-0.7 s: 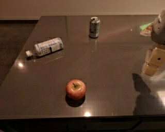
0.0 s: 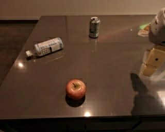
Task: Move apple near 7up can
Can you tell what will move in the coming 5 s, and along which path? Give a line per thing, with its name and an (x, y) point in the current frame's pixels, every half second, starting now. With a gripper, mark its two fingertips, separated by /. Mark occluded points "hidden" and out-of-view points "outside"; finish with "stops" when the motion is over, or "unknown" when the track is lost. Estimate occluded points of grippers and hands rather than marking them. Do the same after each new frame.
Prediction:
red apple: (76, 89) (76, 89) (76, 89) (76, 89) (76, 89) (76, 89) (76, 89) (76, 90) (75, 91) (76, 89) (79, 84)
robot gripper: (143, 75)/(139, 34) (128, 81)/(123, 40) (114, 87)/(108, 46) (101, 95)/(94, 52) (93, 104)/(85, 60) (88, 108)/(80, 64) (85, 111)/(77, 67) (80, 108)/(75, 72) (76, 105)/(72, 77) (74, 101)/(72, 79) (77, 95)/(75, 75)

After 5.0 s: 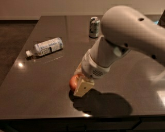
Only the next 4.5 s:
red apple: (79, 84) (89, 65) (92, 59) (93, 57) (97, 48) (101, 41) (102, 37) (102, 36) (101, 36) (101, 37)
robot gripper: (77, 95)/(75, 75) (86, 74)/(86, 58) (89, 68)/(89, 52) (90, 66)/(90, 50) (93, 54)/(95, 42) (95, 47)/(98, 36) (96, 42)/(99, 33) (96, 40)/(98, 31) (96, 40)/(98, 32) (95, 40)/(97, 32)

